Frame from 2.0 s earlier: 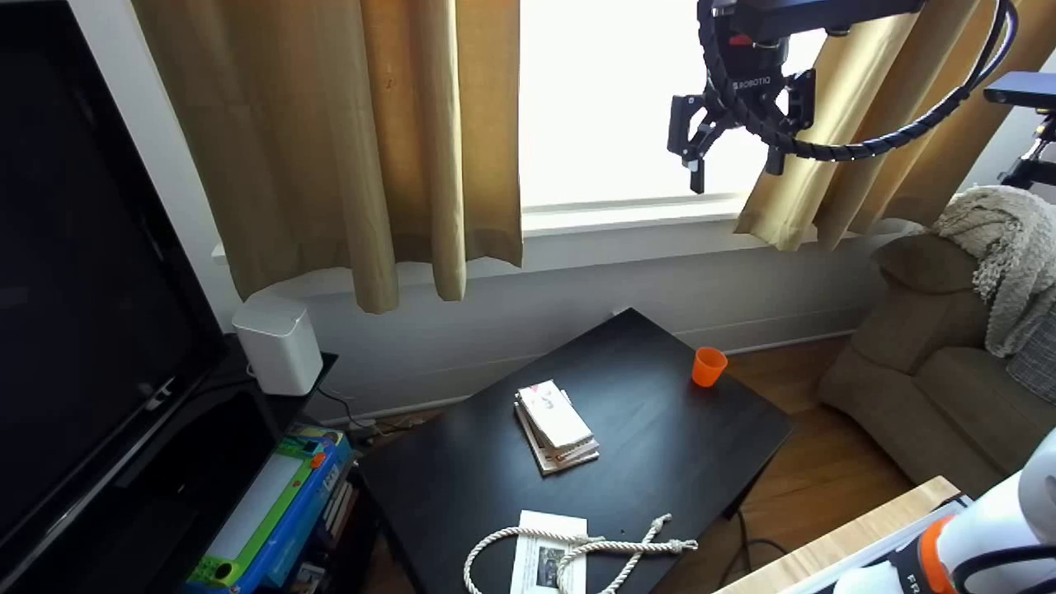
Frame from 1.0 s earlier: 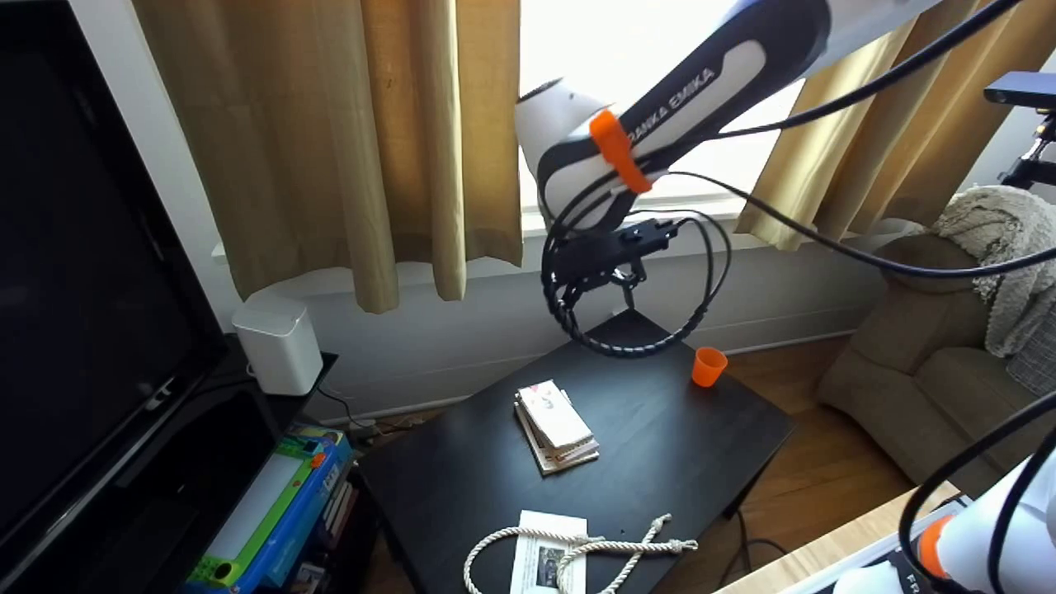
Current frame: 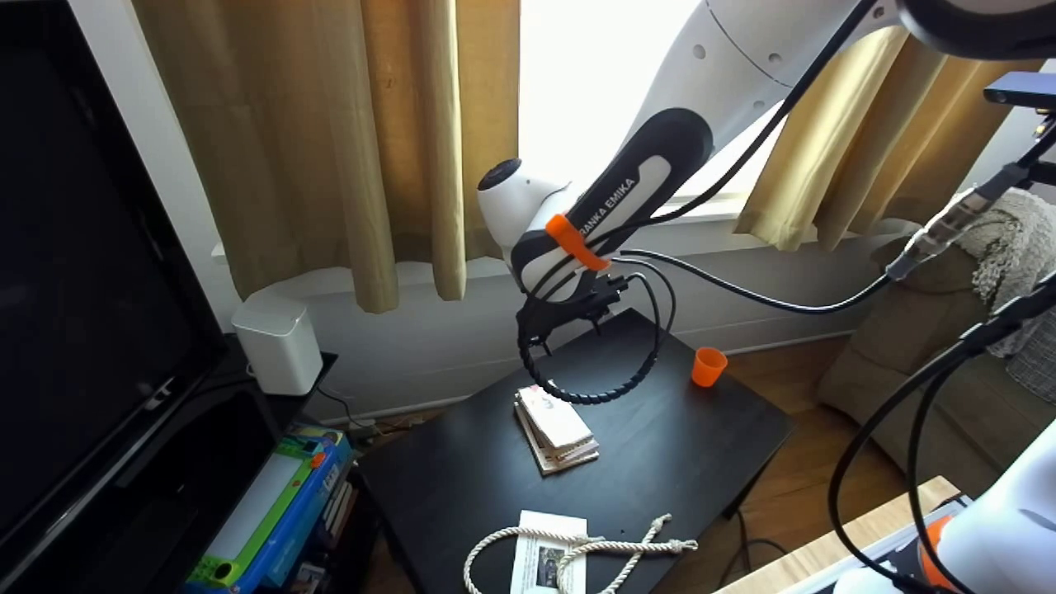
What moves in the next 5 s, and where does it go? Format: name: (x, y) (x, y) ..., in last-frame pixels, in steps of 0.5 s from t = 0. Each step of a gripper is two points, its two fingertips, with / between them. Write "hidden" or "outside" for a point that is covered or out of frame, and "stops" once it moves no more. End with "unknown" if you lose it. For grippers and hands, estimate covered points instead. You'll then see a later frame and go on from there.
gripper: (596, 332)/(553, 352) (579, 361)/(540, 384) (576, 375)/(541, 398) (574, 380)/(539, 402) (569, 402)/(534, 422) (563, 418)/(528, 435) (556, 426)/(534, 437) (541, 431)/(539, 432) (539, 423)/(539, 423) (539, 402)/(535, 404) (559, 398)/(536, 409)

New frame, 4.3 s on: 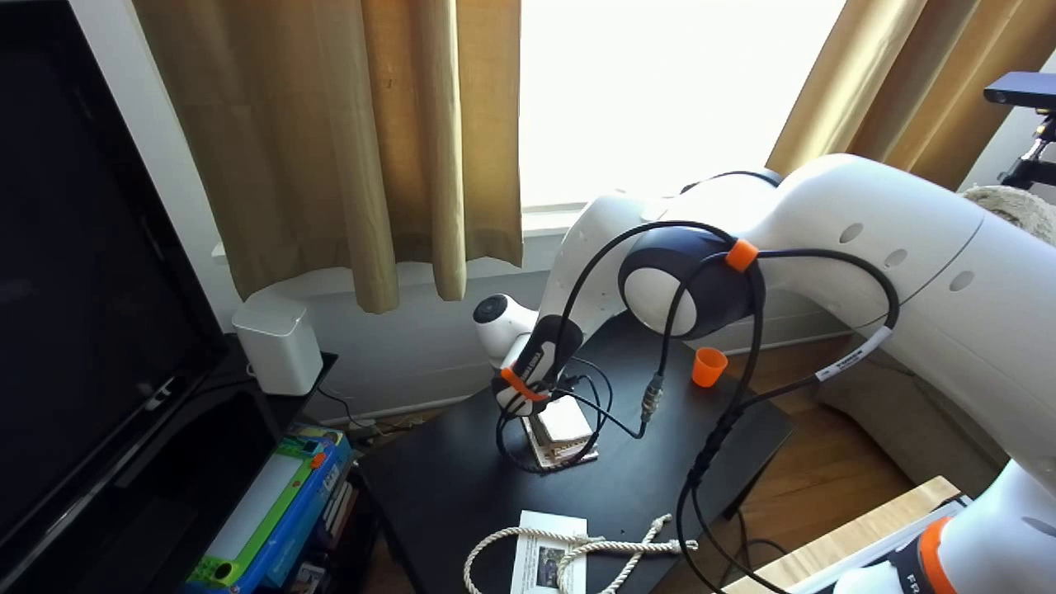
white and pink paperback: (554, 416) (554, 416) (554, 416) (554, 416) (557, 415) (564, 411) (570, 405) (583, 403) (598, 401) (616, 395) (628, 389)
gripper: (537, 409)/(536, 410) (549, 397)/(534, 405) (566, 401)/(533, 417) (563, 415)/(538, 427) (547, 421)/(541, 424) (549, 413)/(548, 413) (557, 400)/(556, 400) (570, 412)/(570, 412) (594, 409)/(594, 409) (611, 408)/(611, 408) (624, 401)/(619, 403)

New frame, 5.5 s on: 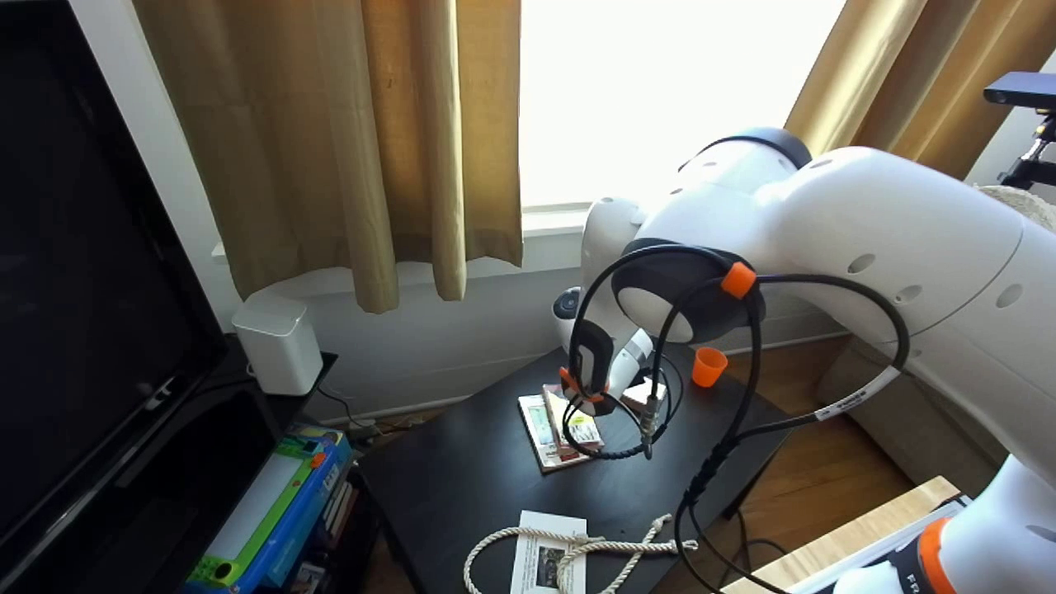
gripper: (611, 380)/(587, 389) (606, 389)/(571, 402) (591, 415)/(554, 426) (584, 399)/(548, 405) (579, 389)/(544, 392) (570, 392)/(543, 392) (561, 388)/(543, 389) (549, 385)/(547, 385) (550, 378)/(547, 378) (571, 382)/(549, 383) (580, 384)/(546, 387)

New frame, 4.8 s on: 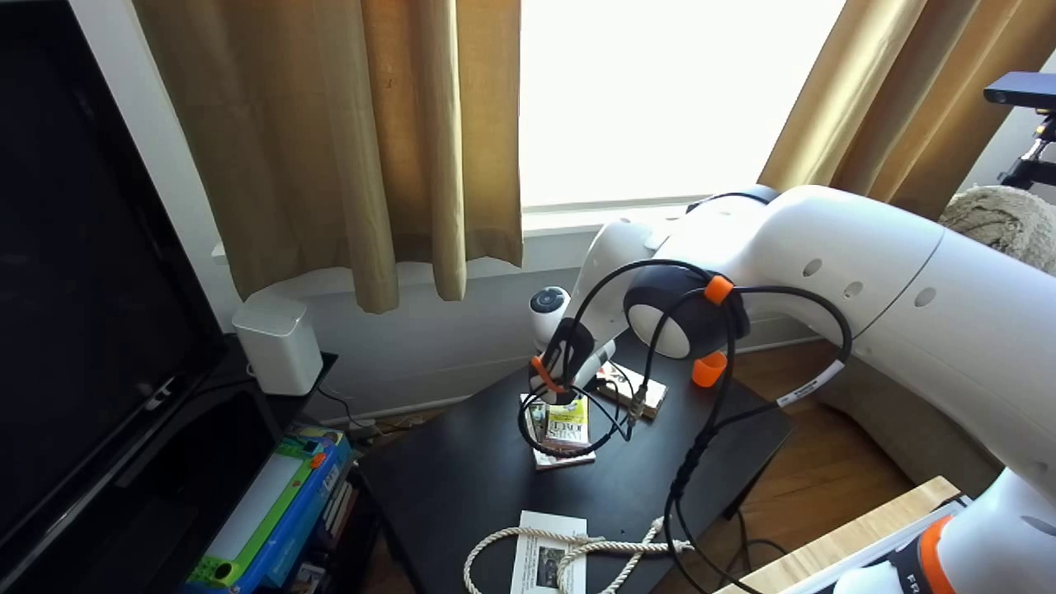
gripper: (579, 383)/(546, 386) (579, 389)/(546, 392) (565, 389)/(548, 390) (555, 391)/(554, 391) (559, 388)/(553, 388) (575, 379)/(550, 379) (592, 383)/(559, 386) (595, 388)/(568, 390) (582, 385)/(571, 386) stops

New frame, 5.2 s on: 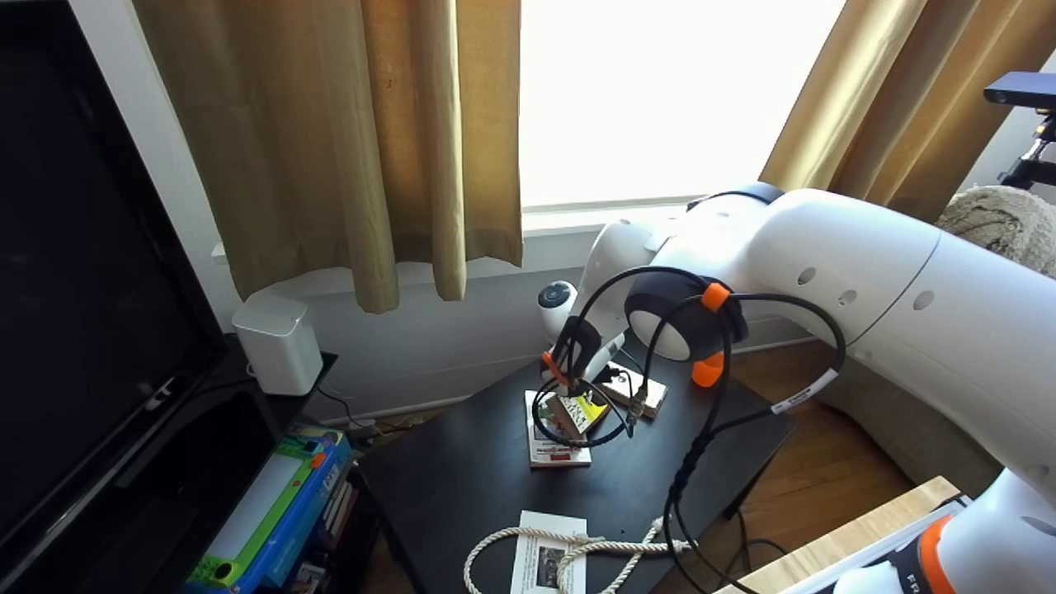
yellow and white paperback: (579, 409) (584, 408) (589, 408) (615, 389) (620, 390) (624, 392) (627, 394) hidden hidden hidden hidden
gripper: (583, 378)/(578, 379) (585, 373)/(580, 374) (586, 371)/(581, 372) (599, 352)/(595, 355) (606, 344)/(602, 347) (600, 338)/(596, 341) (584, 336)/(580, 340) (583, 343)/(580, 348) (588, 347)/(586, 351) (599, 360)/(597, 365) (604, 353)/(601, 358)

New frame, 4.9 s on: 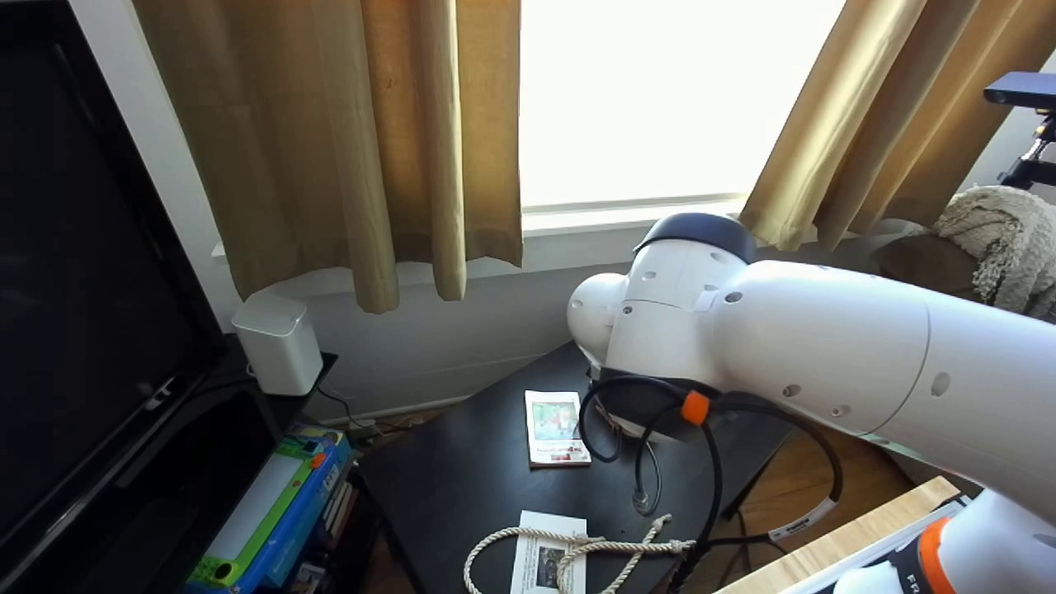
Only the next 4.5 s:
gripper: (603, 355)/(601, 359) (607, 348)/(601, 358) (611, 341)/(595, 367) (619, 355)/(602, 384) (621, 374)/(601, 402) (633, 381)/(615, 410) (634, 385)/(618, 414) (646, 377)/(632, 408) (646, 374)/(632, 406) (616, 371)/(599, 402)

